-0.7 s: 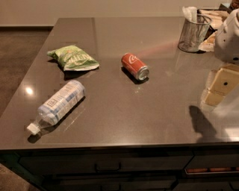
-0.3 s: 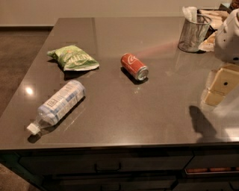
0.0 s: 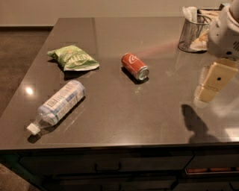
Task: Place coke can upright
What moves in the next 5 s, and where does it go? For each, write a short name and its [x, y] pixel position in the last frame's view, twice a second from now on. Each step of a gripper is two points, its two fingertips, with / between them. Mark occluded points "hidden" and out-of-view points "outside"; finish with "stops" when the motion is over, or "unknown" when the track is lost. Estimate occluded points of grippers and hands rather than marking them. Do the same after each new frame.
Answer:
robot gripper: [200, 104]/[192, 46] [171, 100]/[170, 48] [148, 94]/[159, 49] [132, 85]/[157, 50] [124, 75]/[162, 53] [114, 71]/[155, 54] [110, 68]/[151, 53] [110, 68]/[148, 52] [114, 68]/[142, 55] [119, 67]/[135, 58] [117, 65]/[131, 56]

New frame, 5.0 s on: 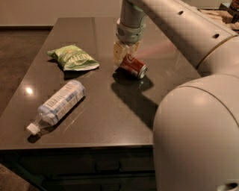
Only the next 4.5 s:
red coke can: [132, 66] [126, 61] [121, 59] [122, 56] [122, 54] [122, 53] [122, 51] [120, 55] [119, 57] [118, 59]
robot gripper: [117, 65]/[131, 56] [112, 56]/[126, 48] [108, 51]/[120, 43] [110, 48]/[120, 40] [111, 46]/[121, 39] [113, 46]/[121, 38] [115, 46]/[121, 38] [114, 51]/[120, 42] [113, 54]/[119, 45] [112, 56]/[119, 47]

